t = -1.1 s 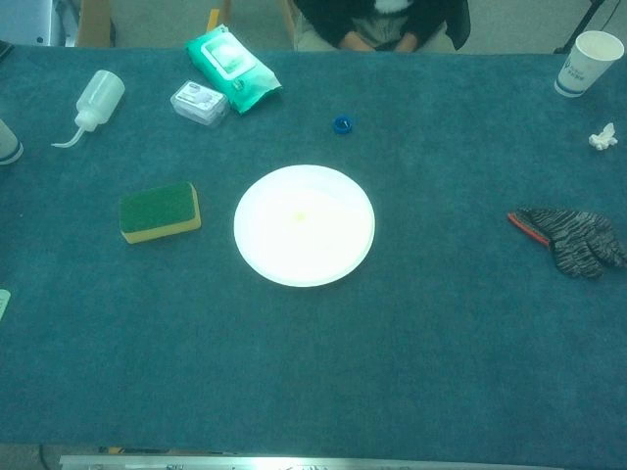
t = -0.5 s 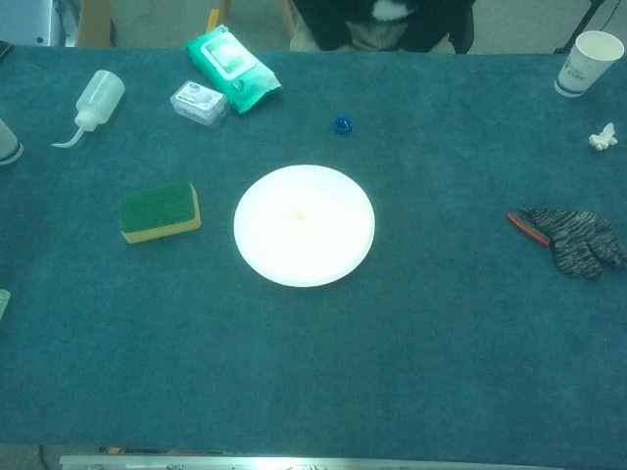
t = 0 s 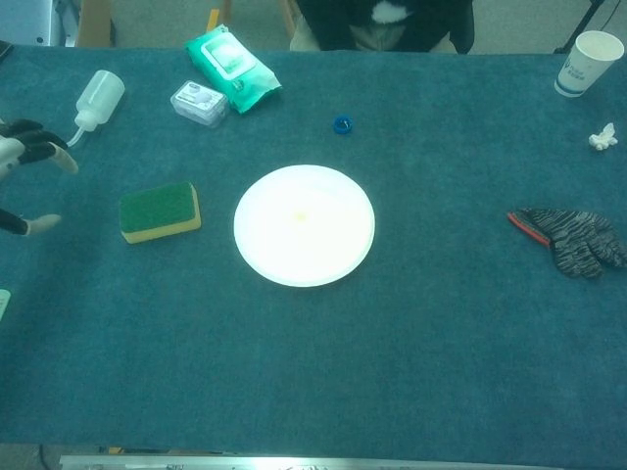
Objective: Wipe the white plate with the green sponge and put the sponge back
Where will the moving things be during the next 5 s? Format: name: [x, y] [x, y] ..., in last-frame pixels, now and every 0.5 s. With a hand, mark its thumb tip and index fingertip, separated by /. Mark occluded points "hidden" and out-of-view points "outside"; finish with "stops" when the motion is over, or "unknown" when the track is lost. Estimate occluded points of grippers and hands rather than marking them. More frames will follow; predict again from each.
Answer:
green and yellow sponge: [160, 212] [160, 212] [160, 212] [157, 213] [148, 213] [165, 205] [203, 195] [235, 199] [250, 205] [255, 212] [268, 215]
five-fingered robot hand: [59, 218]/[75, 170] [106, 234]/[117, 178] [123, 241]/[130, 186] [134, 242]/[140, 188] [120, 239]/[133, 187] [127, 222]/[151, 173] [165, 212]/[189, 162] [198, 213]/[224, 166] [212, 214]/[243, 172] [219, 218]/[251, 177] [233, 218]/[266, 180]

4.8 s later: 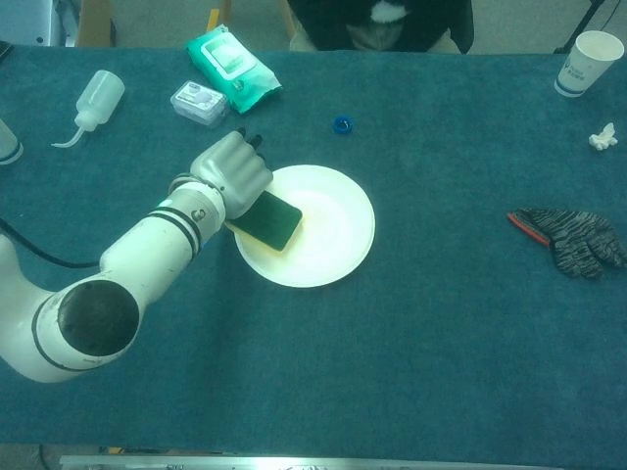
green and yellow sponge: [263, 218] [272, 209] [268, 199] [273, 209] [273, 209] [278, 211] [291, 220] [279, 198] [279, 210] [265, 213] [213, 195]
five-fingered robot hand: [227, 222]/[260, 183] [238, 211]/[271, 174] [235, 201]/[267, 165] [240, 209]/[275, 175] [241, 208]/[276, 175] [246, 209]/[281, 177] [259, 217]/[295, 186] [247, 196]/[282, 164] [247, 208]/[282, 176] [231, 212]/[268, 176] [173, 196]/[209, 158]

